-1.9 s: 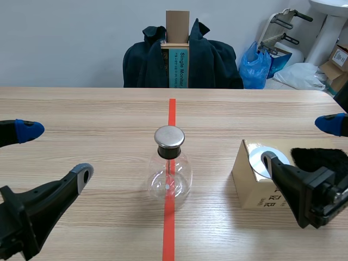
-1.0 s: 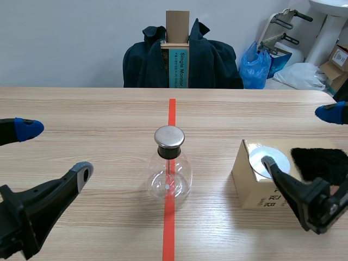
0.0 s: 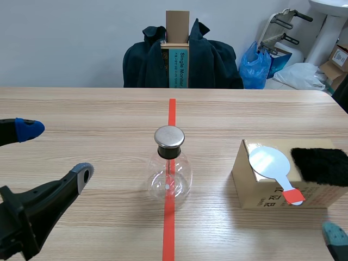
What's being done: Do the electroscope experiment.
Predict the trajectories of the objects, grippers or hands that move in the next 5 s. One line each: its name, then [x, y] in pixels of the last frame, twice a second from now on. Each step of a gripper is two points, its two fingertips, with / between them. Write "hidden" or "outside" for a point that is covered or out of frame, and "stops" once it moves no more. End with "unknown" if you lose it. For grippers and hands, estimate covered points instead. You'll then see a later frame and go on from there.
white plastic paddle with red-taped handle: [275, 171] [275, 171] [275, 171] [275, 171] [275, 170] [277, 170] [287, 153] [324, 91] hidden hidden hidden
robot's left gripper: [40, 130]/[85, 164] [40, 130]/[85, 164] [40, 130]/[85, 164] [40, 130]/[85, 164] [40, 130]/[85, 164] [40, 130]/[85, 164] [40, 130]/[85, 164] [67, 164]/[68, 165] [83, 170]/[83, 170] [127, 185]/[127, 185] [130, 186]/[130, 186]
robot's right gripper: [327, 223]/outside [318, 221]/[341, 174] [295, 222]/[307, 181] [284, 219]/[295, 178] [286, 210]/[296, 179] [294, 193]/[295, 193] [305, 181]/[306, 180] outside outside outside outside

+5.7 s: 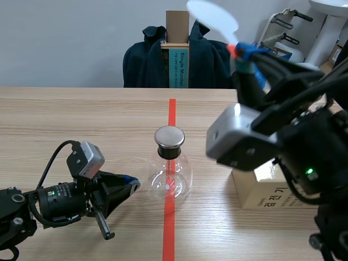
white plastic paddle with red-taped handle: [219, 26] [210, 108] [206, 123] [194, 135] [176, 140] [178, 140] [197, 131] [222, 121] [197, 129] [179, 139] [184, 136]
robot's right gripper: [242, 47]/[243, 46] [227, 128]/[227, 127] [227, 148]/[228, 148] [213, 151]/[213, 150] [198, 160]/[199, 159] [197, 161]/[197, 161] [219, 145]/[219, 145] [236, 138]/[236, 137] [216, 147]/[216, 146] [201, 158]/[201, 157] [203, 156]/[203, 156]

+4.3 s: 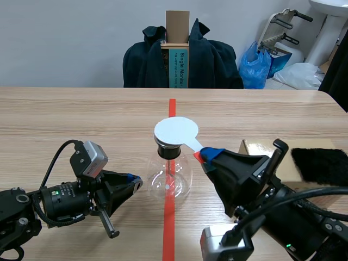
white plastic paddle with red-taped handle: [182, 138] [176, 141] [196, 130] hidden hidden hidden hidden [344, 146] [341, 151] [337, 161] [332, 170]
robot's left gripper: [139, 181]/[139, 181] [139, 181]/[139, 181] [139, 181]/[139, 181] [139, 181]/[139, 181] [139, 181]/[139, 181] [121, 174]/[121, 174] [63, 156]/[80, 209] [50, 155]/[71, 216] stops
robot's right gripper: [204, 155]/[204, 155] [199, 159]/[200, 158] [215, 148]/[215, 147] [262, 135]/[262, 134] outside outside outside outside outside [331, 204]/[331, 203] outside

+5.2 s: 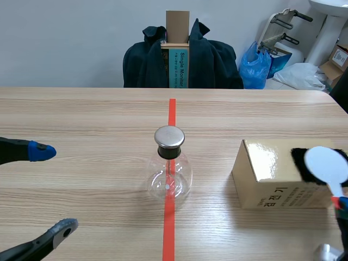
white plastic paddle with red-taped handle: [331, 174] [313, 173] [331, 173] [338, 171] [338, 160] [345, 129] hidden hidden hidden [275, 0] [233, 68]
robot's left gripper: [51, 155]/[72, 216] [51, 157]/[72, 217] [51, 157]/[72, 217] [51, 157]/[72, 217] [51, 157]/[72, 217] [51, 157]/[72, 217] [48, 158]/[69, 211] [94, 190]/[94, 190] [127, 178]/[127, 178] [130, 186]/[130, 186] [132, 181]/[132, 181]
robot's right gripper: [344, 202]/[344, 202] [333, 201]/[334, 200] [344, 201]/[345, 200] outside outside outside outside outside outside outside [237, 108]/[237, 108]

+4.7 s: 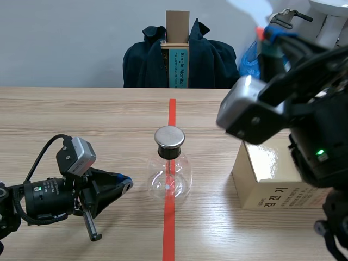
white plastic paddle with red-taped handle: [254, 9] [219, 107] [219, 119] [207, 121] [179, 130] [172, 135] [176, 135] [204, 126] [216, 123] [199, 128] [178, 136]
robot's right gripper: [265, 36]/[266, 35] [231, 126]/[232, 126] [231, 138]/[231, 137] [220, 138]/[220, 137] [199, 149]/[199, 148] [193, 153]/[193, 152] [196, 153]/[196, 152] [222, 137]/[222, 136] [234, 139]/[234, 139] [214, 145]/[214, 144] [197, 157]/[197, 156]

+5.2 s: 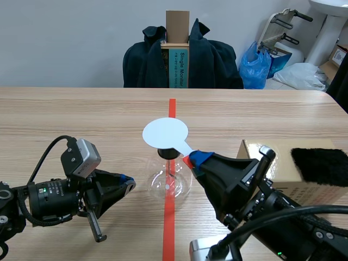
white plastic paddle with red-taped handle: [171, 140] [194, 129] [217, 119] [212, 121] [191, 130] [177, 137] [176, 138] [176, 138] [187, 132] [194, 129] [192, 130]
robot's right gripper: [193, 160]/[193, 159] [198, 156]/[198, 155] [232, 137]/[232, 136] [238, 135]/[238, 134] [205, 151]/[205, 150] [197, 157]/[197, 156] [197, 157]/[197, 156] [197, 157]/[197, 156] [204, 152]/[204, 151] [233, 137]/[233, 136] [239, 137]/[240, 136]

